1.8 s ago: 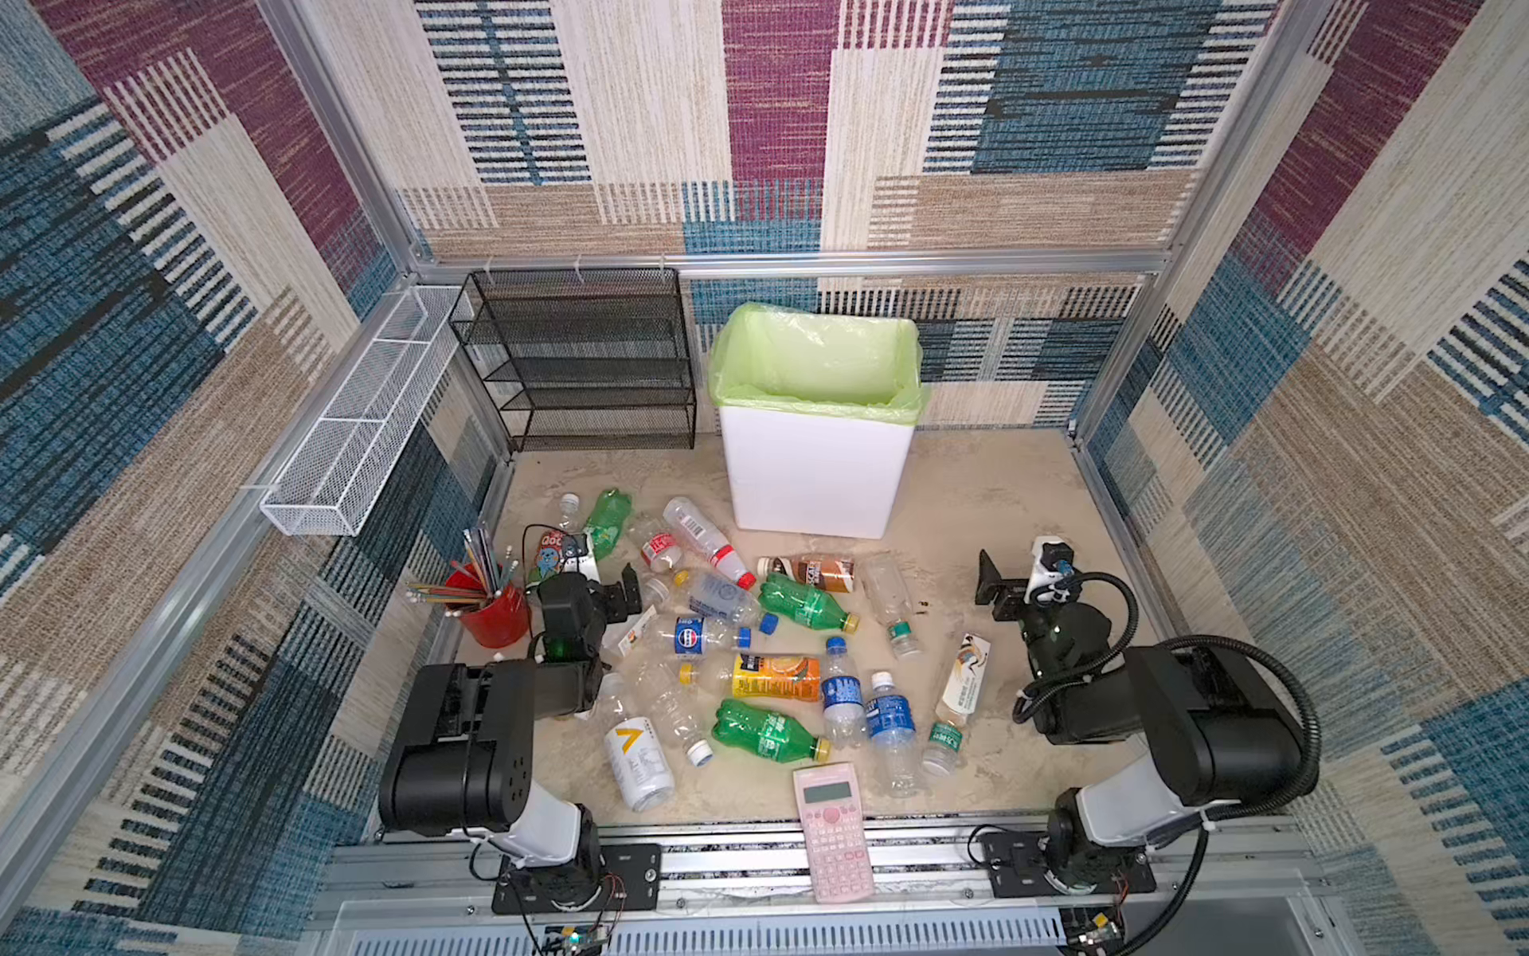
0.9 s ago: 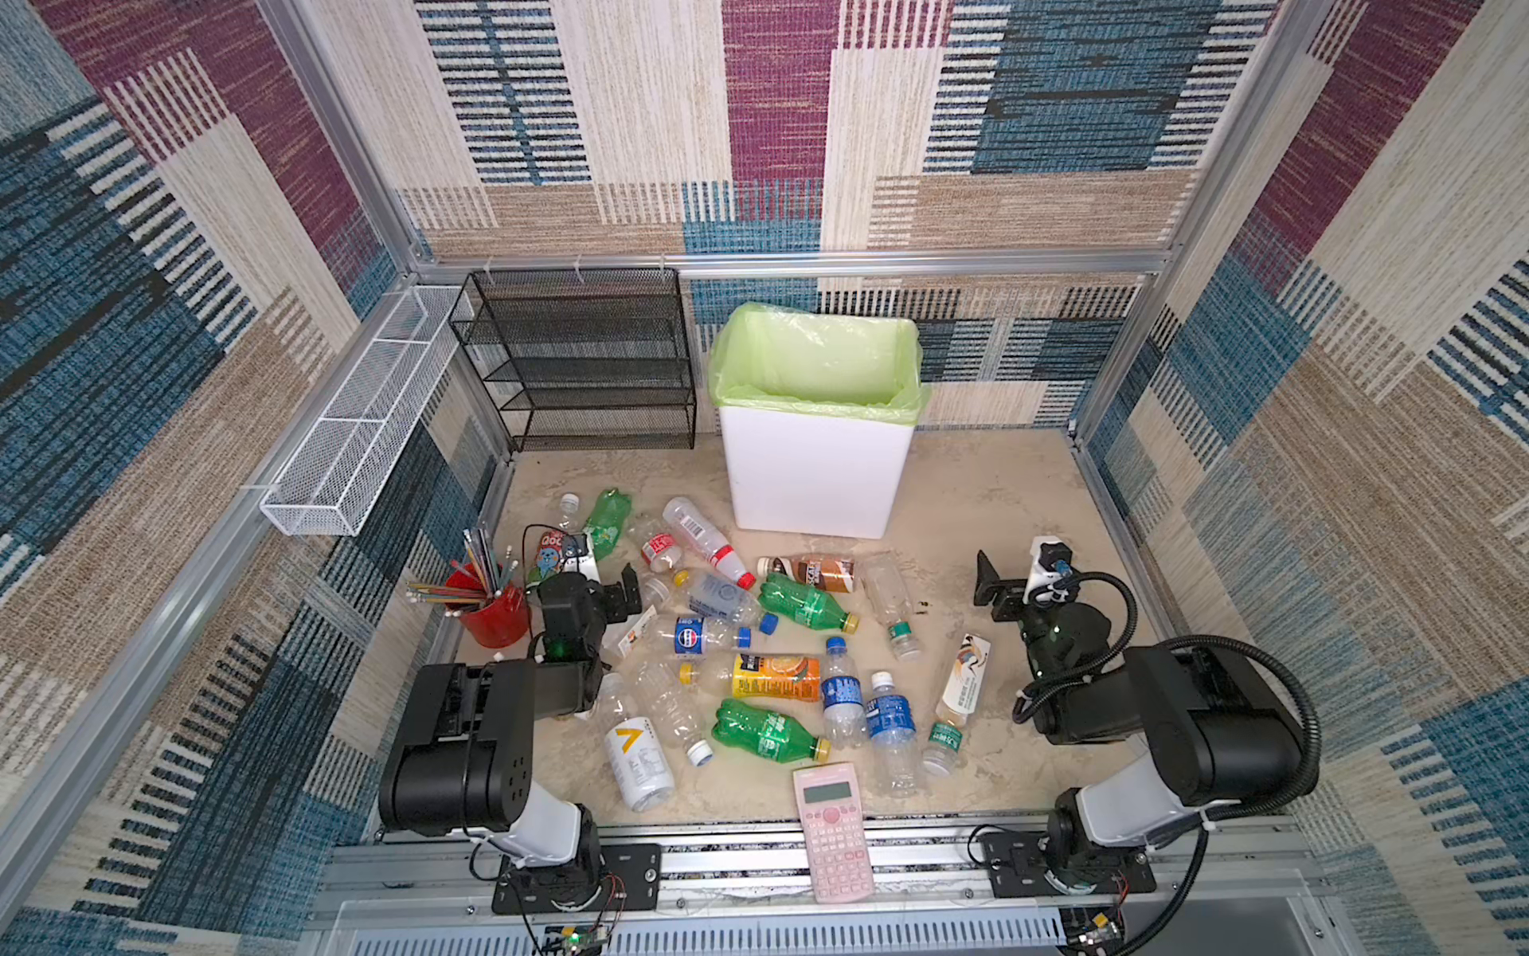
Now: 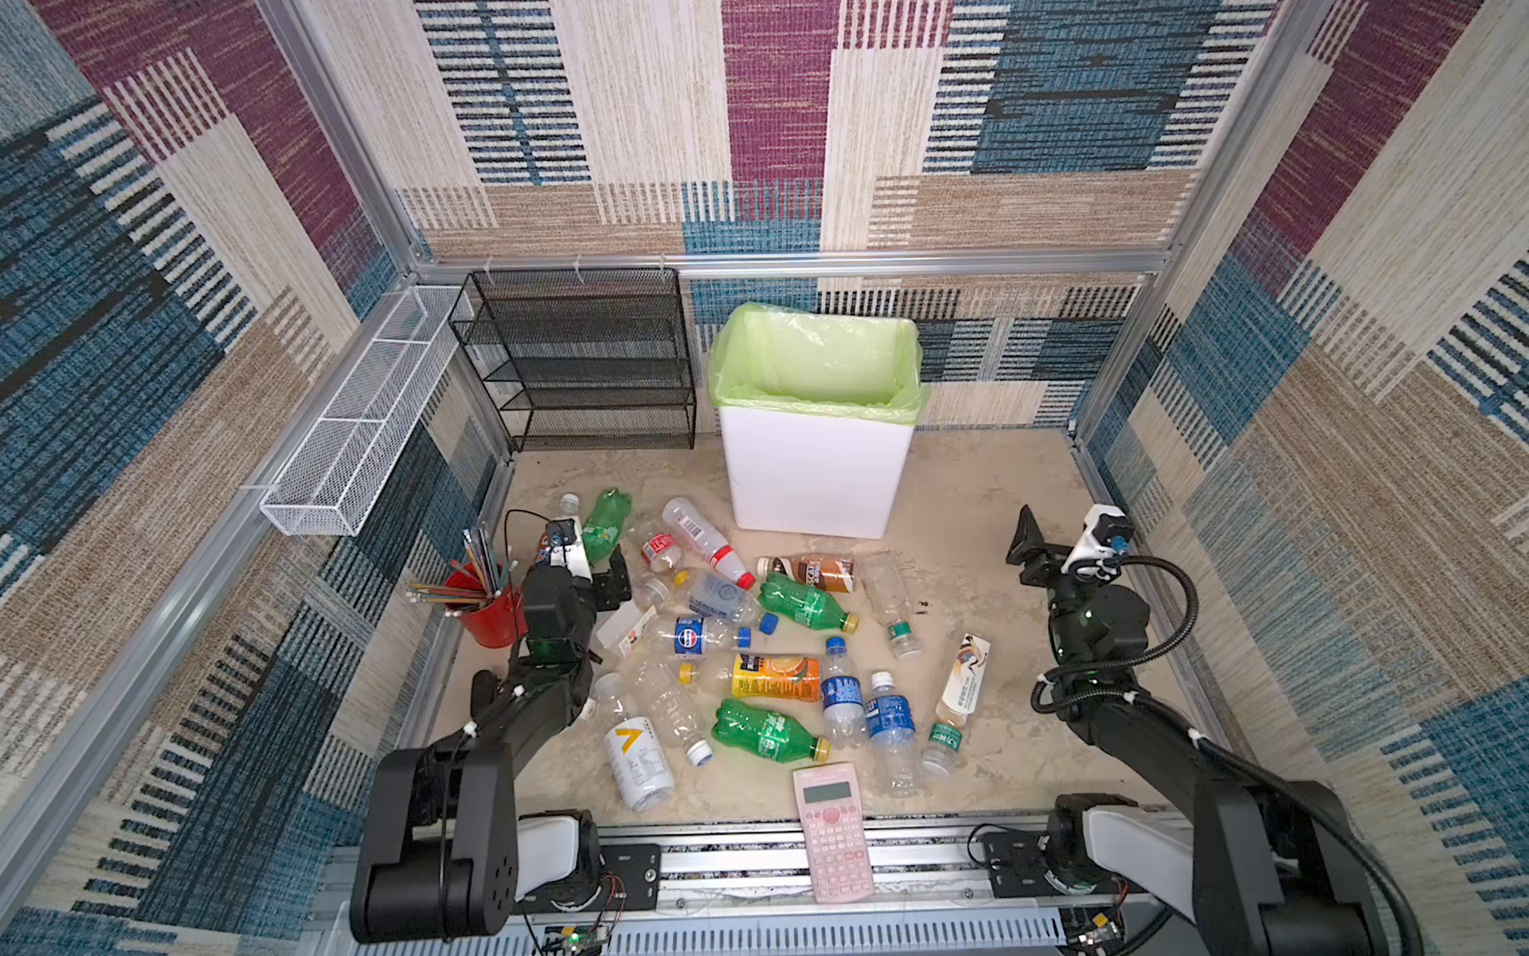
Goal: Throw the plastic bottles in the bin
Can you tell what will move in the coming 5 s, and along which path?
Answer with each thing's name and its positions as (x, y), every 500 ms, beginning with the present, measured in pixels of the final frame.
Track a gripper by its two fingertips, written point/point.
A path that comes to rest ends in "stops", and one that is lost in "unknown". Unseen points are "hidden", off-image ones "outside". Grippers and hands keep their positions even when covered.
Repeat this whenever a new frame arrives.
cream-label bottle with green band: (958, 700) (958, 700) (958, 700) (963, 710) (972, 626) (977, 229) hidden hidden hidden hidden hidden
robot's left gripper: (563, 553)/(618, 548) (589, 523)/(625, 515) (642, 630)/(674, 618) (655, 639)/(687, 628) (657, 628)/(689, 617) (657, 613)/(688, 602) (648, 621)/(679, 608) (649, 640)/(684, 624) (612, 712)/(650, 686) (593, 771)/(652, 734) (616, 764)/(662, 736)
robot's right gripper: (1026, 508)/(1086, 517) (999, 492)/(1040, 515) (941, 634)/(992, 667) (936, 690)/(984, 715) (961, 608)/(990, 621) (945, 236)/(979, 245) (909, 197)/(982, 206) (934, 499)/(982, 509) (923, 623)/(968, 640) (916, 632)/(961, 646) (917, 638)/(963, 650)

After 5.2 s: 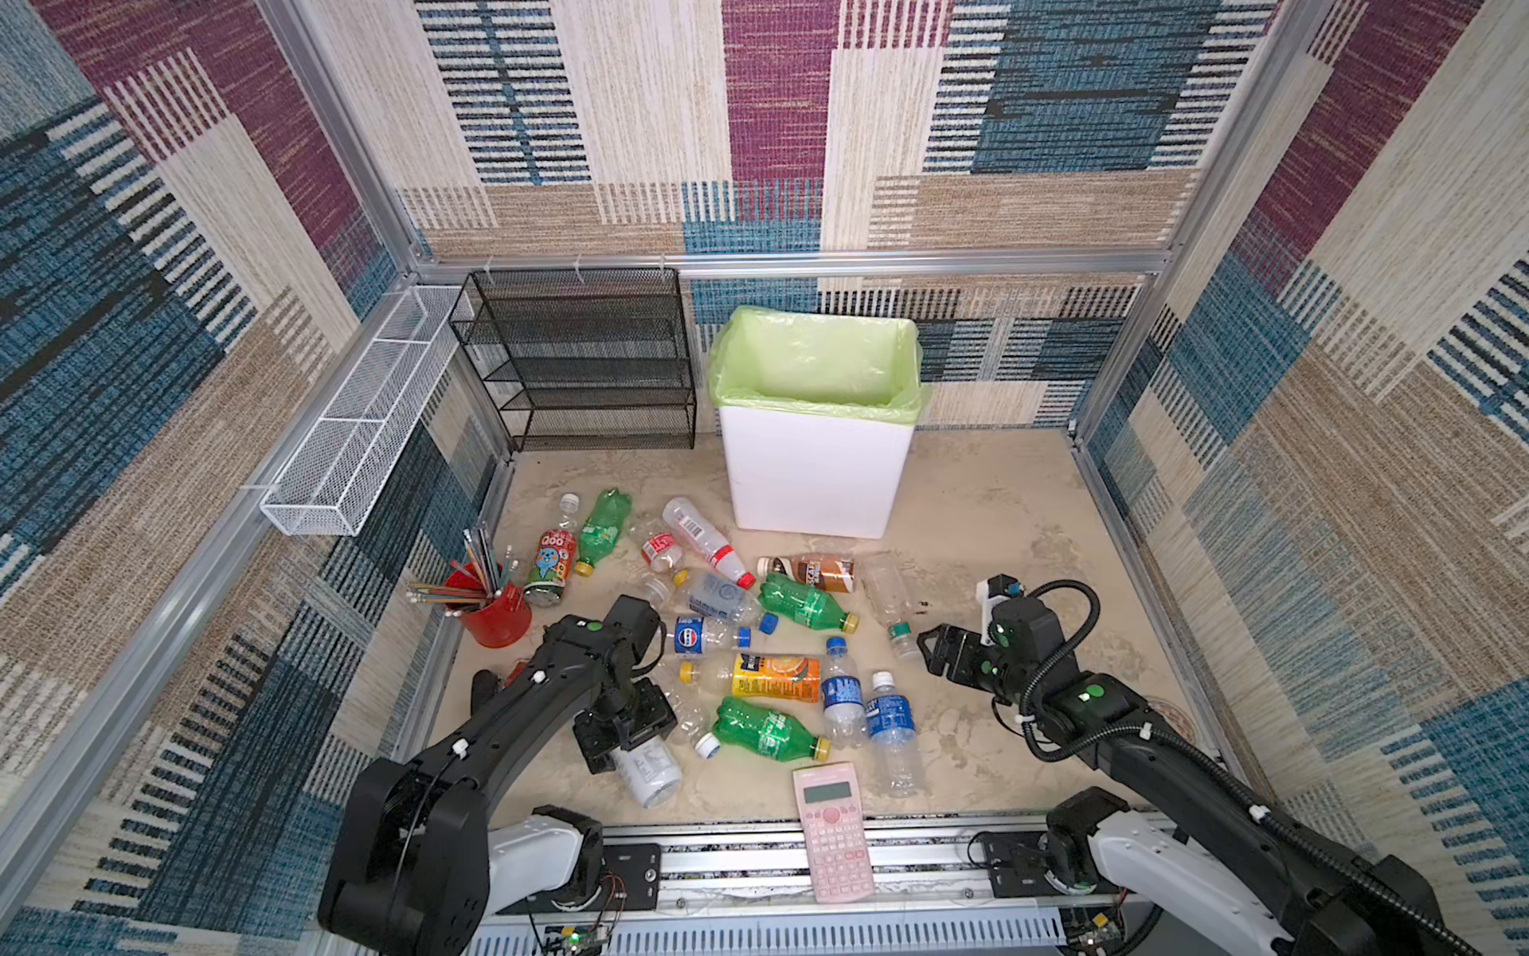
white bottle with yellow V: (633, 746) (633, 739) (634, 705) (694, 469) (798, 275) (910, 466) (825, 542) stops
clear bottle with green neck: (891, 602) (891, 602) (891, 602) (891, 602) (891, 602) (894, 603) (909, 606) (926, 612) (932, 612) (935, 617) (937, 629)
robot's left gripper: (616, 766)/(664, 738) (628, 759)/(660, 740) (623, 726)/(655, 705) (698, 493)/(729, 489) (772, 217)/(846, 228) (699, 225)/(781, 242) (661, 442)/(729, 450) (656, 515)/(715, 514) (654, 545)/(709, 541) (653, 556)/(708, 552) (655, 558)/(709, 555)
robot's right gripper: (920, 639)/(965, 652) (925, 638)/(971, 652) (915, 619)/(961, 632) (909, 598)/(953, 609) (918, 592)/(963, 604) (916, 599)/(959, 612) (891, 600)/(935, 610) (889, 605)/(935, 617) (893, 579)/(949, 577) (890, 600)/(932, 583) (916, 581)/(930, 576)

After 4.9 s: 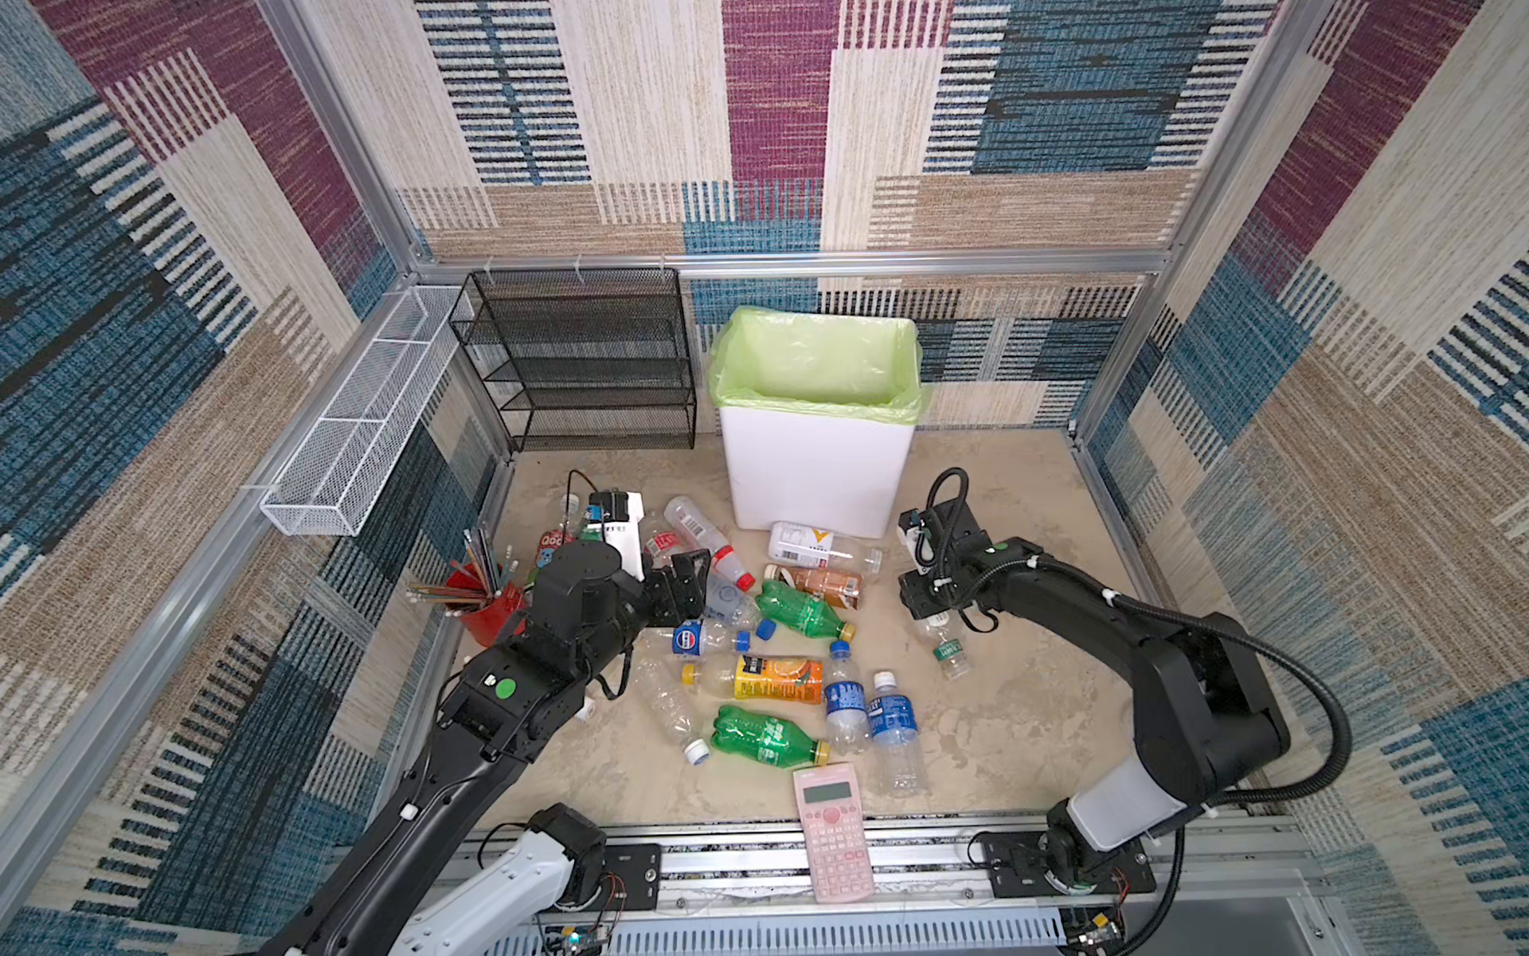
clear bottle with white cap: (669, 707) (669, 707) (669, 707) (669, 707) (669, 707) (669, 707) (667, 706) (665, 619) (718, 407) (800, 370) hidden
robot's left gripper: (654, 558)/(708, 554) (661, 556)/(714, 553) (655, 550)/(709, 548) (655, 558)/(709, 554) (645, 646)/(698, 627) (629, 725)/(681, 691) (643, 725)/(679, 695) (649, 635)/(674, 616) (704, 351)/(738, 355) (724, 160)/(803, 173) (680, 438)/(735, 445)
robot's right gripper: (905, 597)/(931, 588) (953, 456)/(976, 452) (888, 193)/(956, 185) (935, 260)/(997, 254) (928, 598)/(972, 608) (922, 609)/(964, 620) (920, 606)/(962, 615) (916, 587)/(957, 596) (912, 572)/(953, 580) (921, 569)/(963, 576) (907, 612)/(946, 619)

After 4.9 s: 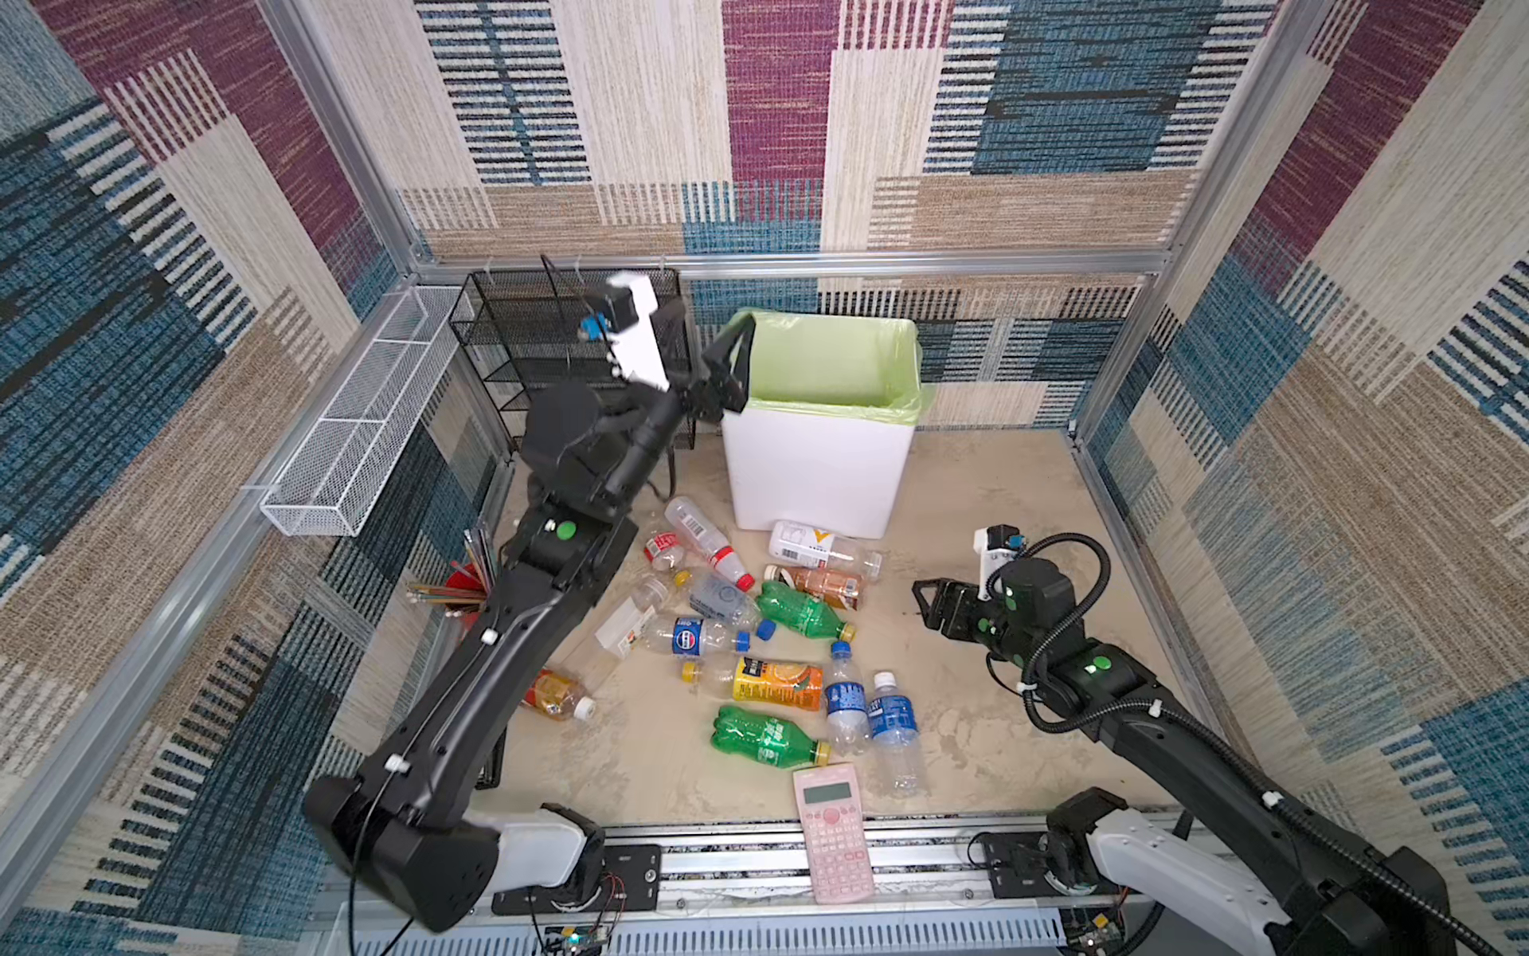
blue-label bottle with white cap: (896, 734) (896, 734) (900, 736) (912, 660) (930, 457) (898, 363) hidden hidden hidden hidden hidden
robot's left gripper: (685, 305)/(750, 318) (647, 586)/(697, 581) (646, 616)/(696, 607) (646, 617)/(696, 608) (647, 605)/(696, 596) (638, 597)/(688, 587) (639, 606)/(688, 596) (652, 653)/(691, 635) (606, 651)/(652, 626) (539, 695)/(567, 661) (525, 712)/(540, 665)
robot's right gripper: (914, 586)/(954, 593) (889, 694)/(931, 698) (876, 733)/(918, 736) (885, 697)/(912, 699) (918, 466)/(950, 469) (857, 206)/(921, 213) (974, 359)/(1031, 365) (926, 645)/(970, 661) (915, 646)/(957, 660) stops

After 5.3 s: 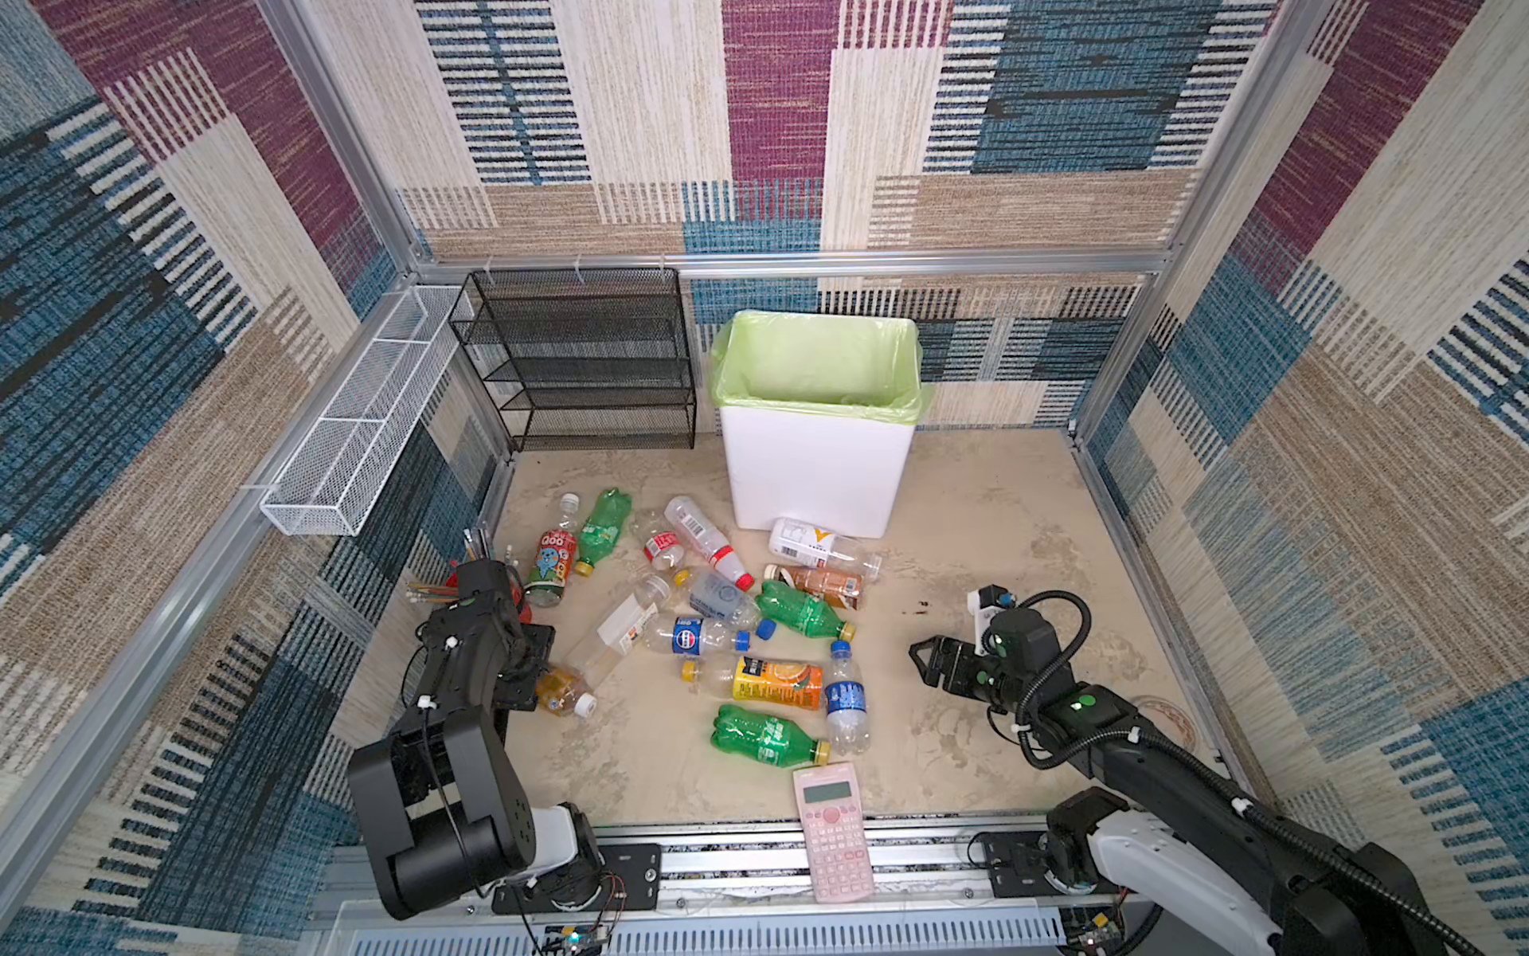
amber bottle with red label: (550, 686) (550, 676) (557, 664) (610, 543) (663, 421) (717, 299) hidden hidden hidden hidden hidden
robot's left gripper: (528, 701)/(541, 657) (536, 693)/(548, 661) (540, 677)/(555, 649) (554, 658)/(569, 629) (576, 493)/(599, 479) (690, 279)/(735, 286) (659, 180)/(731, 190) (647, 538)/(691, 531) (617, 624)/(661, 606) (610, 646)/(653, 626) (610, 647)/(653, 627)
robot's right gripper: (911, 651)/(953, 662) (914, 649)/(957, 662) (912, 633)/(955, 645) (894, 607)/(937, 612) (892, 599)/(935, 603) (901, 594)/(945, 601) (915, 602)/(959, 611) (875, 644)/(915, 644) (842, 676)/(881, 675) (829, 699)/(869, 699) (843, 687)/(869, 687)

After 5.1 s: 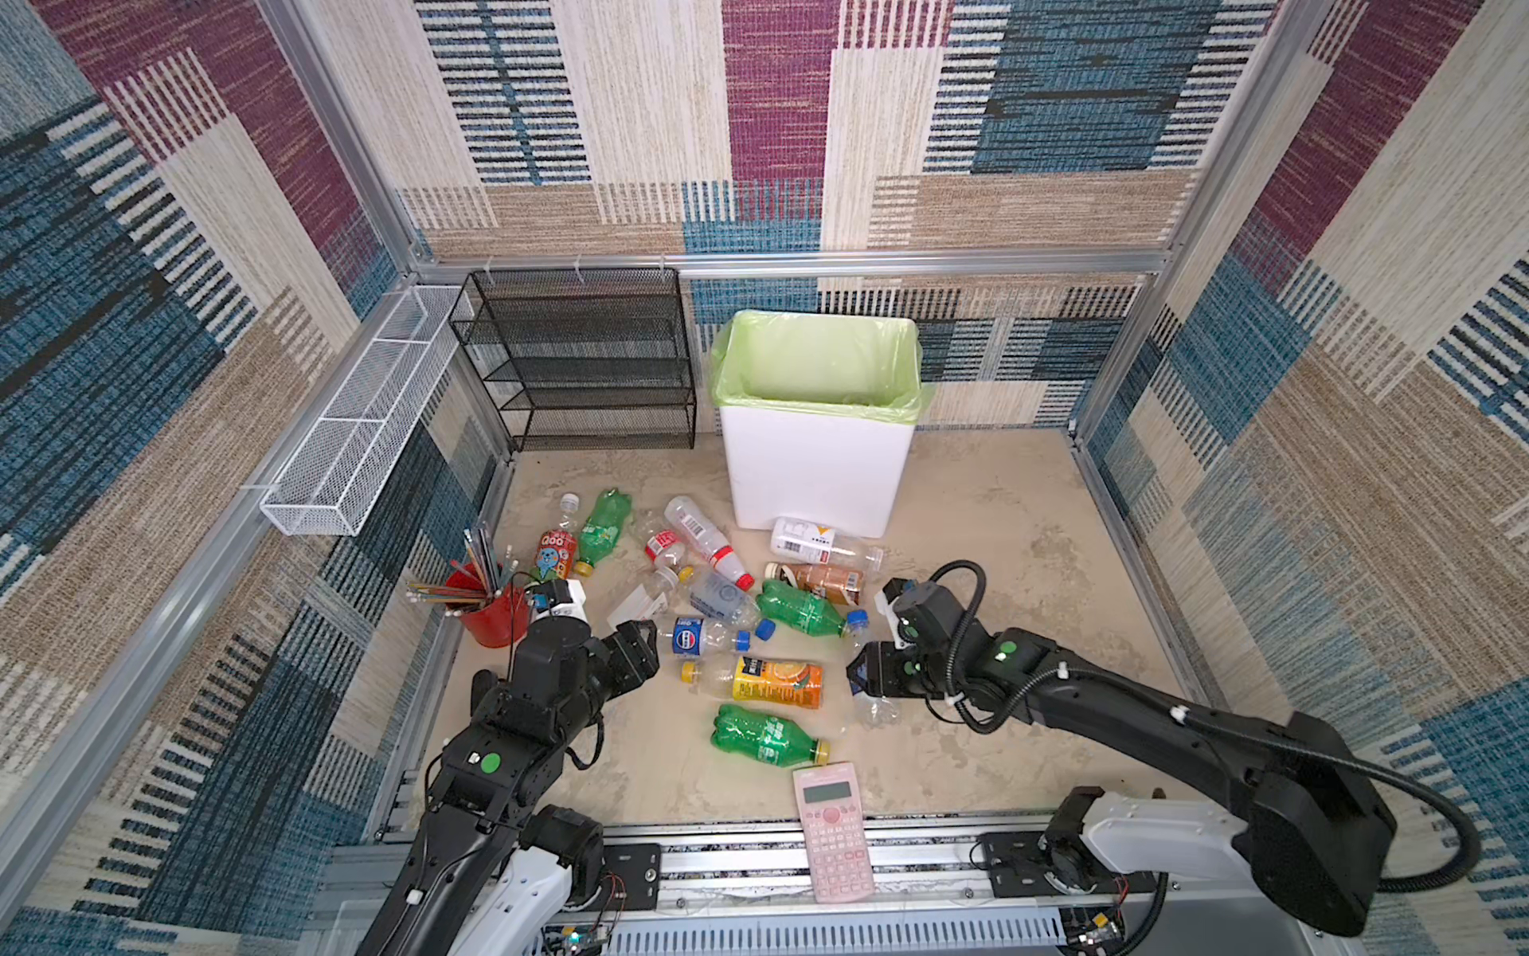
blue-label bottle with blue cap: (867, 672) (911, 449) (815, 374) (781, 389) stops
clear square bottle with white label: (638, 612) (638, 612) (638, 612) (638, 612) (638, 612) (638, 612) (639, 606) (639, 600) (640, 593) (637, 499) (666, 299)
robot's left gripper: (611, 646)/(653, 626) (623, 620)/(665, 601) (621, 611)/(663, 593) (622, 617)/(665, 599) (634, 640)/(671, 620) (639, 656)/(670, 628) (616, 588)/(659, 593) (613, 590)/(652, 607) (628, 594)/(655, 606) (614, 551)/(643, 558) (645, 279)/(674, 282)
robot's right gripper: (848, 673)/(875, 673) (890, 478)/(917, 480) (811, 317)/(865, 323) (948, 300)/(1006, 304) (925, 600)/(964, 609) (905, 660)/(943, 672) (899, 662)/(936, 673) (898, 661)/(934, 671) (901, 657)/(937, 668) (897, 645)/(933, 656) (888, 628)/(922, 636)

